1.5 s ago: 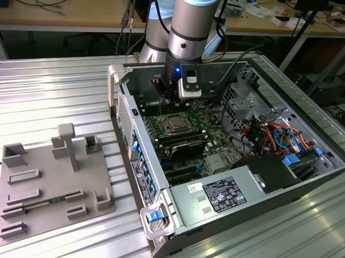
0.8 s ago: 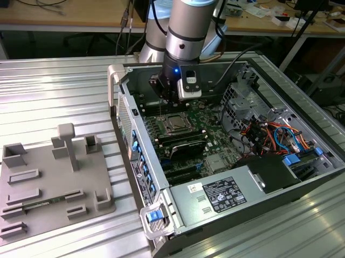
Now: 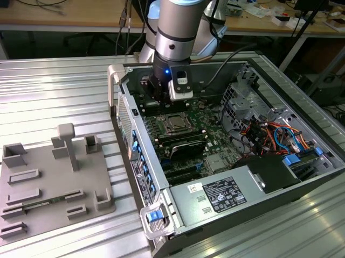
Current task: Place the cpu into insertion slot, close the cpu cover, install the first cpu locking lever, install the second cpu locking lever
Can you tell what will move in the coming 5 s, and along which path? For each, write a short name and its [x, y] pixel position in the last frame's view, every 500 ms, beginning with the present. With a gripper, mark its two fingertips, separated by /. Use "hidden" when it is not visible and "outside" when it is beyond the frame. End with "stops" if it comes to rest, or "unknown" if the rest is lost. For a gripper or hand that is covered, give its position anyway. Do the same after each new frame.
gripper: [163, 109]/[163, 109] [163, 108]/[163, 108] [160, 108]/[160, 108] [159, 108]/[159, 108] [158, 107]/[158, 107] [158, 107]/[158, 107] [158, 107]/[158, 107] [158, 107]/[158, 107] [157, 105]/[157, 105] [157, 104]/[157, 104] [160, 104]/[160, 104]

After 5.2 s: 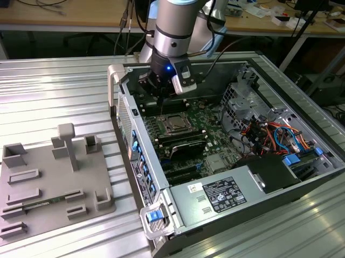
metal CPU locking lever: [163, 107] [168, 108] stops
gripper: [161, 103]/[161, 103] [163, 103]/[163, 103] [164, 103]/[164, 103] [164, 104]/[163, 103] [165, 104]/[165, 104] [168, 104]/[168, 104] [171, 103]/[171, 103] stops

